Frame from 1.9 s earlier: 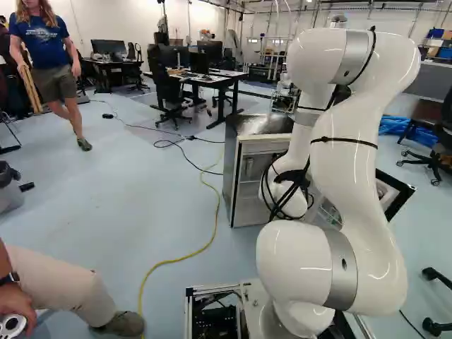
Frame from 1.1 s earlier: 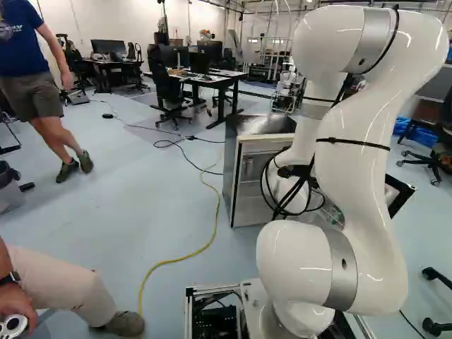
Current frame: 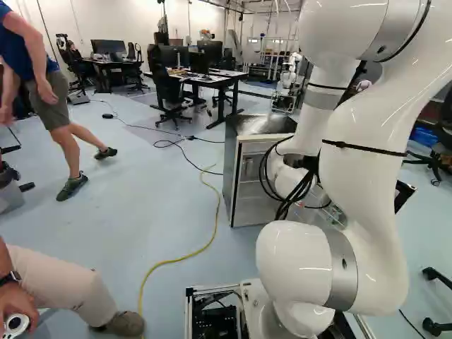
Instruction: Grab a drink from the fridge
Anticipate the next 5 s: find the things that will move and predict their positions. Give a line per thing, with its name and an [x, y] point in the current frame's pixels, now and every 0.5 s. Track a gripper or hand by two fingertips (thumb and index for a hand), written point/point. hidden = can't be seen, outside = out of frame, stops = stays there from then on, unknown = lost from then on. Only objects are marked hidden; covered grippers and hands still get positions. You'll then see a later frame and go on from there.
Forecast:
seated operator's hand: [1, 334]/[32, 331] [1, 332]/[32, 331] [1, 330]/[32, 331] [1, 328]/[32, 331] [1, 329]/[33, 331] [3, 329]/[34, 331] [15, 322]/[33, 332] stops
walking person's hand, initially image right: [44, 100]/[52, 105] [18, 97]/[25, 103] outside outside [52, 73]/[56, 77] outside [85, 62]/[88, 66] [95, 59]/[97, 62] [103, 57]/[104, 60] [105, 57]/[102, 59] [114, 54]/[111, 53]
walking person's hand, initially image left: [10, 119]/[6, 124] outside outside [85, 59]/[87, 61] [86, 27]/[83, 24] [88, 13]/[85, 10] [95, 9]/[91, 7] outside outside outside outside
robot's right gripper: [307, 165]/[338, 179] [312, 170]/[342, 187] [314, 169]/[343, 187] [312, 165]/[339, 183] [311, 166]/[337, 186] [314, 165]/[339, 184] [315, 162]/[340, 182] [314, 164]/[341, 180] [317, 165]/[339, 178] stops

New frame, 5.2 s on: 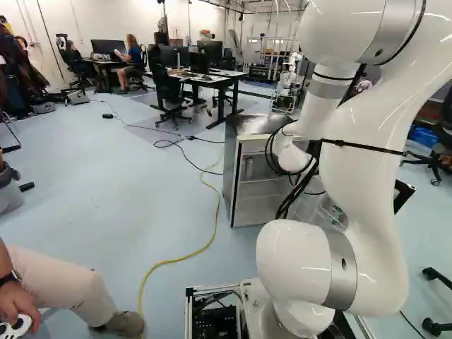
seated operator's hand: [13, 323]/[34, 332] [13, 323]/[34, 332] [9, 326]/[35, 332] [2, 330]/[35, 332] [2, 331]/[35, 331] stops
walking person's hand, initially image right: [117, 52]/[114, 51] [123, 56]/[120, 55] [121, 55]/[118, 53] [116, 52]/[113, 51] [114, 55]/[111, 54] [111, 57]/[108, 57] [108, 58]/[106, 59] [106, 59]/[103, 60] [109, 60]/[106, 59] [111, 58]/[107, 58] [109, 54]/[106, 54]

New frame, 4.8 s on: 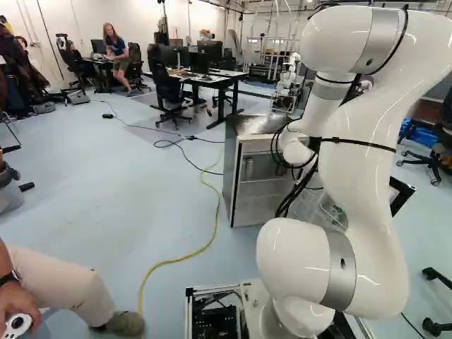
seated operator's hand: [1, 334]/[34, 331] [1, 333]/[33, 331] [2, 332]/[32, 333] [5, 331]/[32, 332] [16, 325]/[32, 333] [19, 322]/[33, 332] [18, 323]/[33, 333] [8, 330]/[34, 332] [1, 333]/[34, 332] stops
walking person's hand, initially image right: [111, 57]/[107, 57] [107, 49]/[104, 49] [94, 46]/[90, 47] [87, 47]/[83, 48] [69, 50]/[65, 52] [52, 57]/[48, 61] [27, 73]/[22, 78] outside outside [2, 113]/[1, 120] [28, 102]/[33, 107]
walking person's hand, initially image left: [109, 54]/[108, 57] [105, 48]/[106, 51] [90, 45]/[93, 48] [82, 46]/[85, 49] [63, 47]/[67, 50] [49, 60]/[52, 64] [18, 73]/[20, 78] outside outside [83, 80]/[85, 85] [81, 79]/[81, 84]

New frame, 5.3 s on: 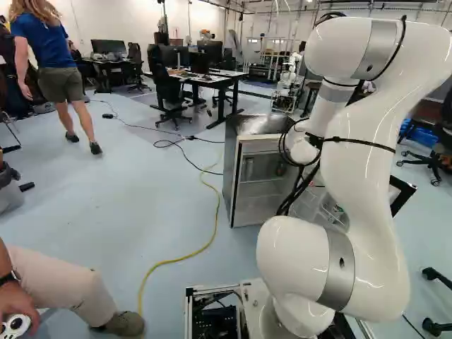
red soda can: hidden hidden hidden hidden hidden hidden hidden [314, 172] [302, 165] hidden hidden
walking person's hand, initially image right: [25, 95]/[30, 100] outside [63, 73]/[66, 77] outside outside [97, 62]/[99, 65] [102, 58]/[102, 61] stops
walking person's hand, initially image left: outside [94, 68]/[97, 71] [99, 61]/[102, 64] [116, 63]/[118, 66] [125, 61]/[127, 65] [124, 57]/[126, 60] outside outside outside outside outside
robot's right gripper: [329, 166]/[345, 173] [334, 168]/[343, 173] [337, 168]/[347, 172] [342, 165]/[353, 170] [344, 164]/[355, 168] [337, 166]/[348, 170] [325, 165]/[337, 169] [313, 161]/[324, 164] [303, 152]/[314, 155] [291, 142]/[302, 144] [283, 130]/[294, 132]

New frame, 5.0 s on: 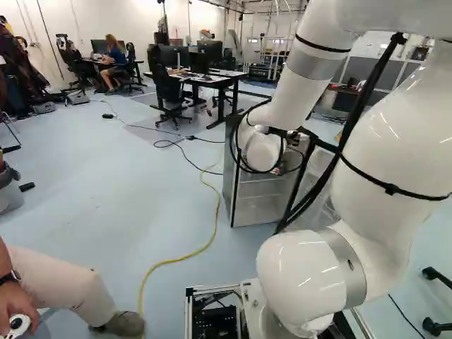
seated operator's hand: [4, 333]/[32, 333] [3, 334]/[32, 333] [2, 334]/[32, 333] [2, 335]/[32, 333] [1, 335]/[32, 333] [1, 334]/[32, 333] [1, 333]/[32, 333] [1, 333]/[32, 333] [1, 321]/[32, 333] stops
robot's right gripper: [283, 130]/[294, 132] [275, 129]/[286, 131] [271, 122]/[280, 124] [264, 119]/[274, 120] [255, 118]/[265, 118] [250, 118]/[259, 117] [249, 118]/[258, 117] [246, 118]/[262, 117] [241, 120]/[267, 118] [242, 124]/[269, 121] [254, 128]/[282, 128]

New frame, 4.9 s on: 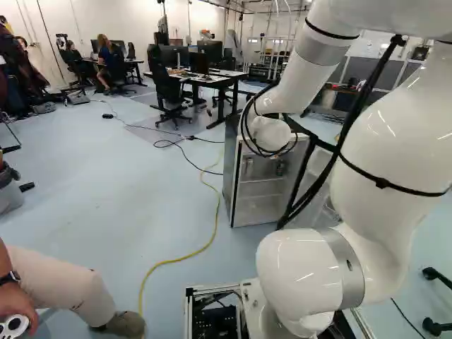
walking person's hand, initially image right: outside outside outside outside outside [105, 63]/[102, 64] [113, 58]/[110, 59] [117, 52]/[114, 54] [113, 51]/[110, 54] [105, 52]/[102, 54] [94, 54]/[90, 57]
walking person's hand, initially image left: outside outside outside outside outside [102, 61]/[102, 64] [108, 56]/[109, 58] [110, 50]/[113, 53] [105, 50]/[108, 53] [98, 52]/[100, 55] [86, 54]/[89, 57]
robot's right gripper: [251, 126]/[280, 126] [260, 131]/[289, 132] [268, 133]/[297, 136] [276, 132]/[306, 137] [285, 133]/[315, 139] [297, 134]/[328, 141] [309, 136]/[342, 144] [322, 137]/[356, 147] [334, 138]/[368, 148] [344, 139]/[379, 151] [352, 141]/[387, 153]

